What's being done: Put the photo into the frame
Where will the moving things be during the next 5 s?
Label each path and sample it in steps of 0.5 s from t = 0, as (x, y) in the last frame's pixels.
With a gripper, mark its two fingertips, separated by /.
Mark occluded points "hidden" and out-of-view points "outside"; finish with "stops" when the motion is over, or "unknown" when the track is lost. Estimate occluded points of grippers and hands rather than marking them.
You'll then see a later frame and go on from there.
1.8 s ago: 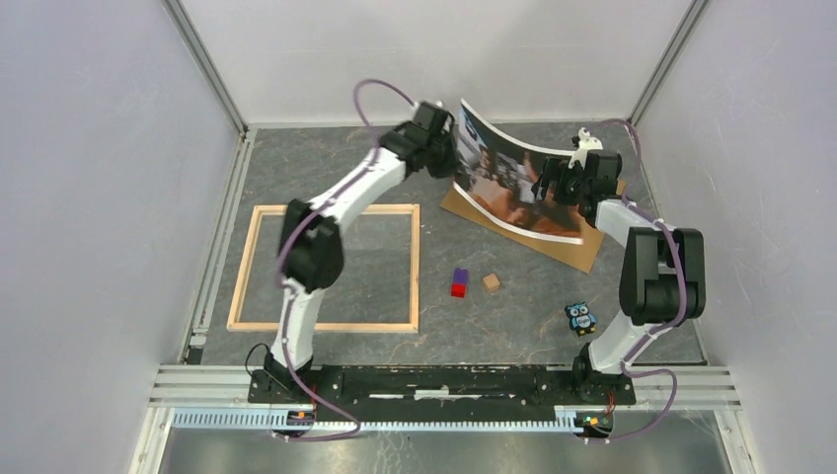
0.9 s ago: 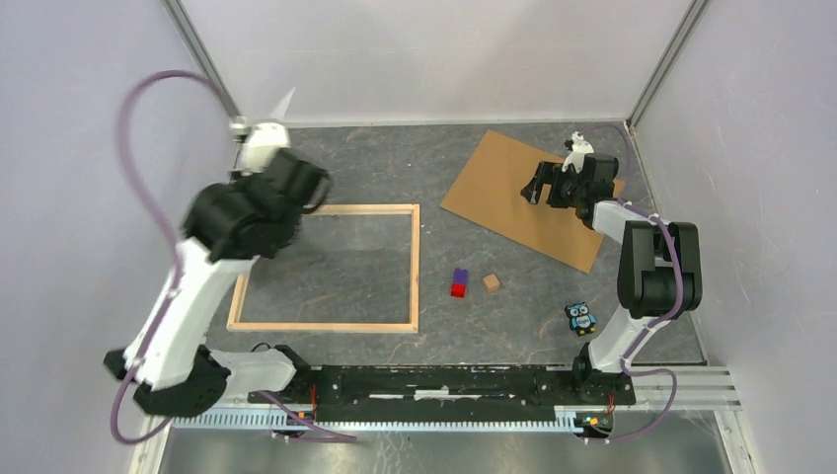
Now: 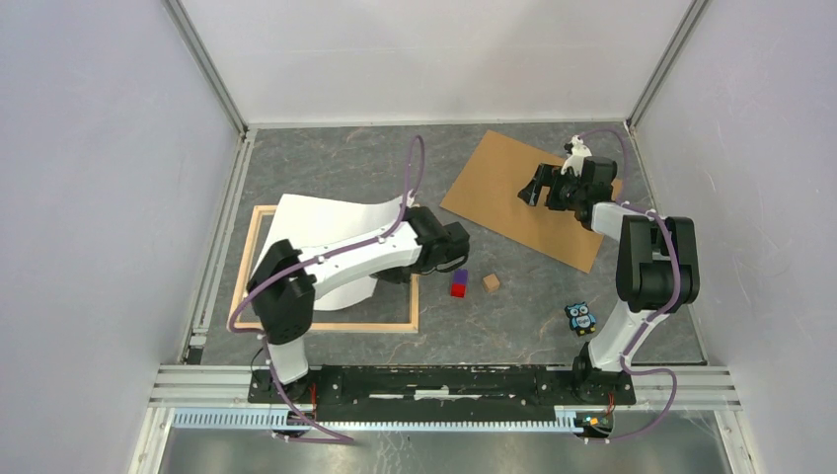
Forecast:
photo print with white back: (333, 253) (345, 255) (321, 264) (322, 265) stops
robot's left gripper: (372, 273)/(372, 273) (402, 277)/(402, 277) (378, 281)/(378, 281) (382, 278)/(382, 278) (369, 278)/(393, 277) (370, 284)/(407, 283) (377, 250)/(417, 247) (394, 224)/(428, 215) (431, 185)/(461, 176) (450, 176)/(479, 171) (444, 194)/(472, 188)
robot's right gripper: (521, 194)/(547, 197) (521, 194)/(546, 197) (520, 194)/(545, 197) (520, 194)/(544, 197) (519, 194)/(544, 197) (519, 195)/(543, 198) (518, 198)/(543, 200) (513, 203)/(541, 202) (558, 222)/(590, 228) (565, 228)/(596, 238) (564, 224)/(595, 234)

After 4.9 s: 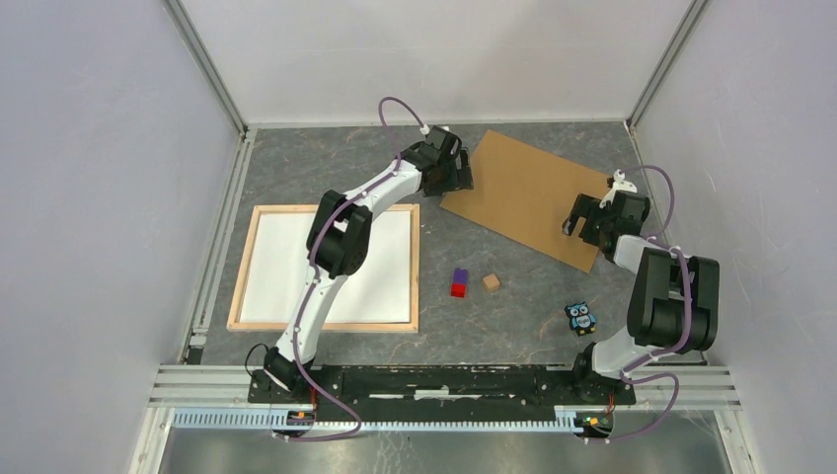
brown backing board: (530, 199) (535, 200) (546, 194) (555, 195) (559, 200) (557, 208) (557, 208) (556, 207) (559, 198) (547, 193) (540, 188)
robot's left gripper: (444, 194)/(472, 188) (452, 200)/(471, 188) (466, 187)/(471, 174) (478, 190)/(480, 184) (474, 200)/(476, 196) (465, 201)/(469, 193) (459, 207)/(481, 193) (468, 218)/(491, 205) (475, 201)/(483, 186) (484, 209)/(488, 201) (482, 200)/(484, 198)
robot's right gripper: (564, 225)/(595, 234) (563, 223)/(594, 232) (563, 219)/(593, 228) (563, 216)/(593, 224) (553, 218)/(583, 224) (587, 230)/(619, 243) (606, 240)/(637, 257) (599, 232)/(629, 248) (600, 231)/(629, 246) (589, 227)/(618, 241) (584, 226)/(613, 239)

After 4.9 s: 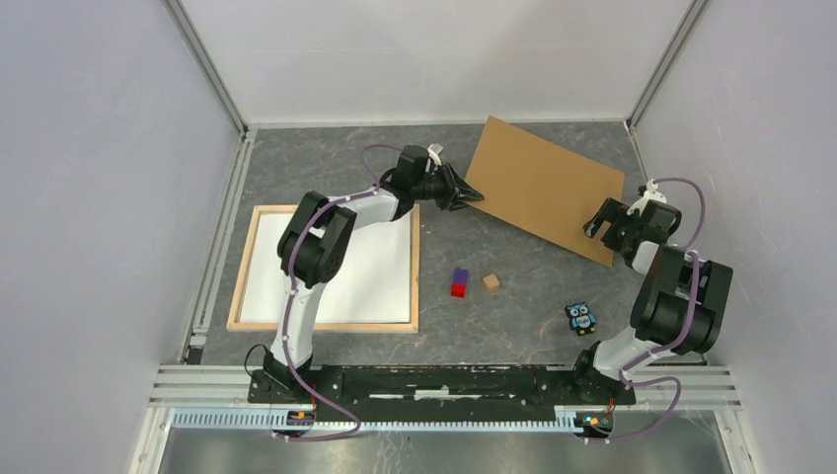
brown backing board: (543, 190) (522, 177) (480, 155) (387, 119) (312, 156) (344, 172) (366, 188) (372, 198) (374, 201) (375, 211) (383, 216)
robot's left gripper: (482, 201)/(484, 198) (471, 184)/(471, 184) (440, 163)/(440, 163) (365, 120)/(365, 120) (297, 142)/(297, 142) (364, 149)/(364, 149) (410, 187)/(410, 187) (416, 197)/(416, 197) (417, 202)/(426, 210) (412, 215)/(442, 241) (320, 210)/(360, 209)
robot's right gripper: (584, 226)/(613, 239) (582, 226)/(610, 240) (576, 224)/(604, 237) (567, 222)/(595, 233) (553, 220)/(581, 228) (521, 219)/(545, 227) (493, 150)/(503, 162) (434, 138)/(442, 154) (431, 157)/(434, 161) (437, 184)/(437, 184) (451, 202)/(451, 202)

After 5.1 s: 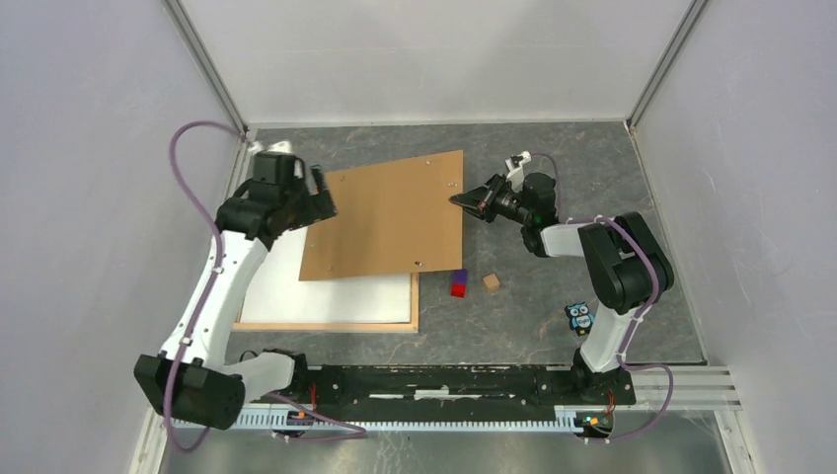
photo print with white back: (327, 267) (327, 267) (327, 267) (327, 267) (346, 263) (355, 261) stops
brown backing board: (386, 217) (387, 221) (386, 223) (382, 225) (379, 224) (372, 224) (369, 231) (366, 244) (364, 253) stops
wooden picture frame: (327, 267) (327, 267) (327, 267) (329, 267) (349, 263) (358, 262) stops
robot's left gripper: (296, 220)/(332, 207) (250, 242)/(273, 214) (237, 260)/(257, 232) (244, 259)/(263, 233) (263, 256)/(276, 227) (274, 251)/(282, 221) (269, 249)/(283, 218) (283, 224)/(300, 197) (288, 221)/(304, 194) (293, 223)/(309, 196) (294, 220)/(310, 194)
robot's right gripper: (452, 199)/(452, 199) (454, 207)/(455, 209) (454, 210)/(455, 212) (448, 209)/(453, 216) (445, 204)/(448, 210) (439, 209)/(439, 209) (438, 212)/(438, 212) (434, 227)/(434, 227) (433, 236)/(433, 236) (430, 238)/(430, 239) (428, 244)/(436, 249)

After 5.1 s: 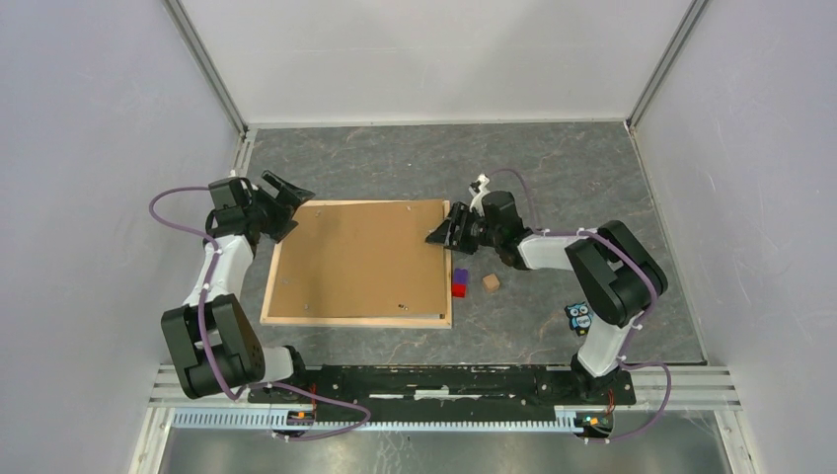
robot's left gripper: (297, 220)/(312, 194) (303, 219)/(317, 194) (319, 219)/(334, 195) (321, 218)/(336, 194) (323, 217)/(338, 194) (333, 217)/(348, 195) (338, 214)/(352, 192) stops
robot's right gripper: (427, 240)/(440, 244) (430, 237)/(455, 236) (437, 243)/(451, 241) (432, 245)/(442, 244) (422, 247)/(443, 243) (433, 244)/(462, 232) (429, 240)/(453, 230) (435, 236)/(451, 231) (436, 234)/(448, 231) (439, 233)/(448, 233) (443, 233)/(448, 233)

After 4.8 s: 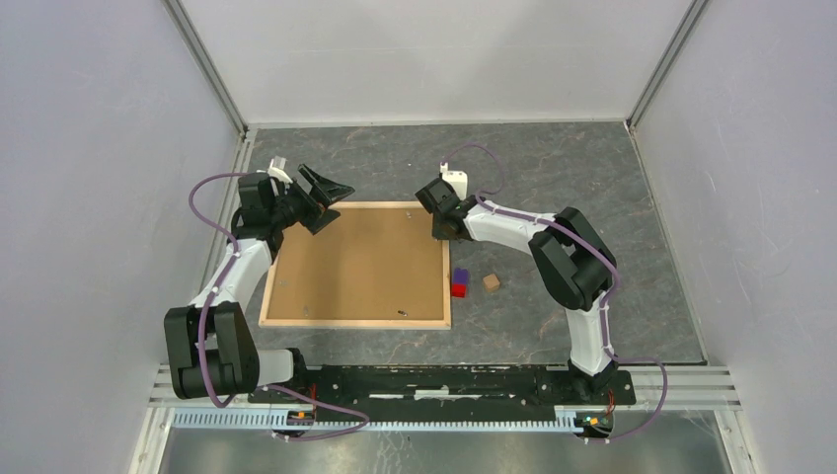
brown backing board: (357, 264) (357, 264) (357, 264) (357, 264) (357, 264) (352, 257) (359, 245) stops
wooden picture frame: (357, 264) (357, 264) (357, 264) (357, 264) (357, 264) (352, 257) (359, 245) stops
robot's right gripper: (442, 233)/(448, 233) (436, 236)/(448, 237) (440, 237)/(448, 237) (437, 237)/(452, 237) (438, 251)/(449, 249) (433, 227)/(435, 226) (420, 197)/(427, 190) (407, 217)/(434, 212) (402, 268)/(432, 277) (393, 274)/(418, 286) (398, 274)/(412, 282)

